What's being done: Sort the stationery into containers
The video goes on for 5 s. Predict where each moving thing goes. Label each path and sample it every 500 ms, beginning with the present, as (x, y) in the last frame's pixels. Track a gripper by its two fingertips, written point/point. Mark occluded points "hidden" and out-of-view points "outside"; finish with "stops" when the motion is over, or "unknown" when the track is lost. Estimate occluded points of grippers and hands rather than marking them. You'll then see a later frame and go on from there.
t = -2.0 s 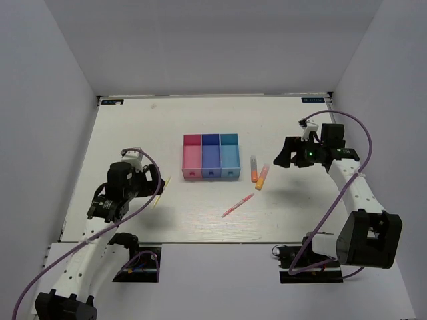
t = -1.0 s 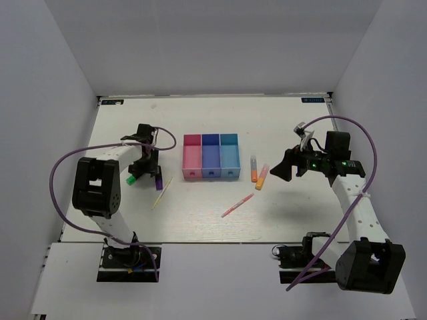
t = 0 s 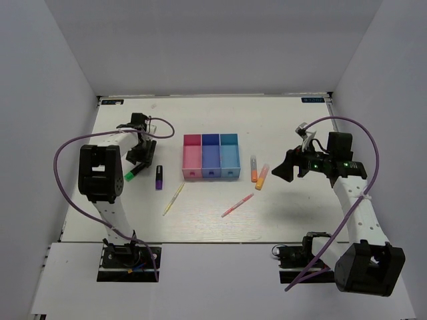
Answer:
green-capped black highlighter: (135, 171) (139, 176) (157, 166) (187, 148) (193, 153) (197, 155) stops
purple-capped black highlighter: (159, 177) (159, 177) (159, 177) (159, 177) (159, 177) (159, 177) (159, 177) (161, 177) (181, 150) (189, 148) (188, 159)
robot's left gripper: (136, 164)/(147, 166) (141, 168)/(146, 168) (151, 146)/(156, 145) (188, 136)/(192, 136) (189, 141)/(197, 140) (171, 144)/(176, 143) (154, 175)/(166, 173) (159, 176)/(164, 174) (183, 137)/(189, 137) (187, 147)/(197, 146) (179, 159)/(183, 159)
robot's right gripper: (272, 171)/(284, 161) (274, 170)/(286, 160) (273, 170)/(285, 160) (279, 165)/(280, 164) (278, 166)/(282, 163) (279, 166)/(282, 164) (276, 168)/(284, 163) (277, 168)/(285, 164) (277, 168)/(286, 163) (277, 168)/(289, 162) (281, 168)/(281, 168)

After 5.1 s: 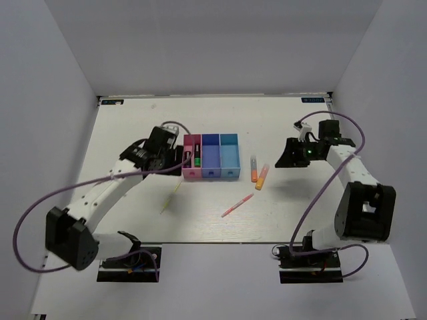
yellow-capped peach highlighter: (262, 177) (263, 177) (267, 177) (260, 166) (230, 138) (211, 147) (216, 155) stops
orange-capped grey highlighter: (254, 169) (254, 169) (254, 169) (254, 169) (254, 169) (254, 169) (254, 169) (254, 169) (255, 166) (247, 150) (213, 140)
robot's left gripper: (164, 170)/(179, 172) (149, 195)/(167, 199) (149, 195)/(167, 199) (150, 196)/(168, 200) (151, 198)/(169, 201) (152, 199)/(170, 203) (154, 200)/(172, 203) stops
robot's right gripper: (275, 166)/(283, 166) (261, 174)/(272, 173) (263, 171)/(268, 170) (259, 163)/(263, 162) (217, 132)/(219, 131) (202, 137)/(208, 134) (239, 121)/(241, 121) (251, 167)/(259, 164) (254, 167)/(258, 166) (244, 144)/(248, 143) (205, 142)/(208, 141)

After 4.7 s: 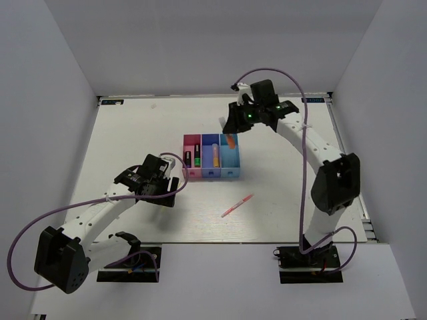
thin yellow pen: (171, 198) (171, 198) (171, 198) (169, 198) (180, 181) (212, 152) (227, 145) (233, 151) (235, 156) stops
orange-capped grey highlighter: (227, 133) (202, 146) (205, 154) stops
thin pink pen: (238, 205) (238, 205) (238, 205) (238, 205) (238, 205) (238, 205) (238, 205) (238, 205) (238, 205) (238, 206) (237, 194)
robot's left gripper: (156, 200)/(173, 204) (157, 200)/(174, 203) (172, 192)/(176, 193) (171, 194)/(171, 194) (179, 186)/(179, 186) (218, 138)/(218, 138) (229, 142)/(229, 142) (227, 141)/(234, 141) (186, 156)/(199, 157) (153, 188)/(166, 189) (146, 195)/(160, 197)
robot's right gripper: (224, 132)/(227, 131) (199, 141)/(205, 139) (215, 141)/(215, 141) (239, 159)/(239, 159) (255, 207)/(250, 189) (252, 206)/(245, 194) (250, 201)/(245, 190) (251, 203)/(246, 191) (249, 201)/(243, 192) (246, 202)/(244, 199) (246, 202)/(246, 202)

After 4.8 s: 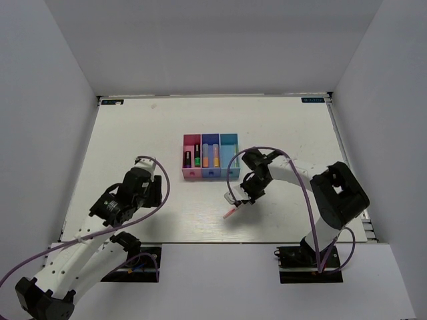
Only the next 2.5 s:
thin pink pen: (239, 206) (234, 174) (229, 141) (231, 148) (224, 153) (222, 156)
robot's right gripper: (246, 201)/(246, 201) (236, 180)/(236, 180) (232, 147)/(232, 147) (233, 152)/(233, 152) (226, 155)/(234, 153) (240, 155)/(250, 150)

